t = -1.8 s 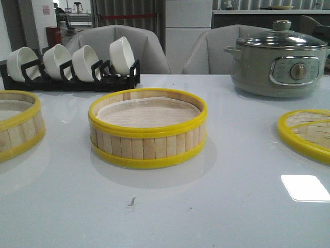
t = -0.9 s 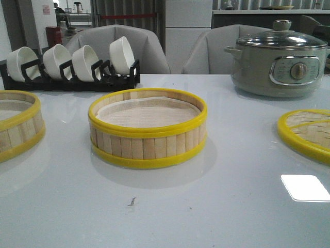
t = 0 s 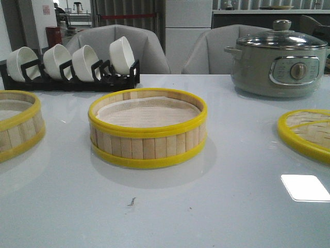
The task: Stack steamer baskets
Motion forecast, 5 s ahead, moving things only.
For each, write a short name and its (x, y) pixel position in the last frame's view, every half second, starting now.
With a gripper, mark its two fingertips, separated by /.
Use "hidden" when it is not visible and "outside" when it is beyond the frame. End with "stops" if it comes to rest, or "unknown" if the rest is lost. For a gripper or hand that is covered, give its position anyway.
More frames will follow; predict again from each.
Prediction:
bamboo steamer basket with yellow rims: (0, 126) (0, 126) (0, 126) (0, 125) (0, 123) (60, 86) (122, 86) (140, 96) (142, 96) (143, 96) (147, 97)
left gripper: outside outside (0, 83)/(29, 87) (14, 114)/(42, 118) (23, 116)/(38, 120) (101, 78)/(112, 81) (171, 81)/(182, 83) (190, 95)/(201, 97) (193, 96)/(204, 99) (194, 97)/(205, 99) (198, 99)/(209, 102)

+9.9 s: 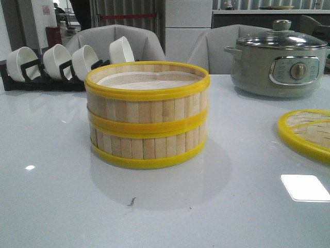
woven steamer lid with yellow rim: (329, 136) (329, 136) (329, 136) (329, 136) (329, 136) (329, 136) (329, 136) (329, 126) (322, 110) (220, 74) (143, 63)
right gripper: outside outside outside outside (327, 114)/(329, 115) (329, 115)/(329, 116) (329, 119)/(329, 119) (328, 110)/(329, 111) (317, 93)/(323, 93) (217, 54)/(228, 53) (139, 40)/(155, 40)

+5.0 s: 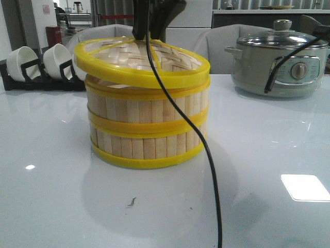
woven steamer lid with yellow rim: (142, 62) (148, 74) stops
right gripper: (139, 39)/(155, 39) (142, 52)/(157, 51) (142, 53)/(157, 51) (141, 53)/(158, 52) (140, 53)/(160, 52) (141, 43)/(170, 41) outside outside outside outside outside

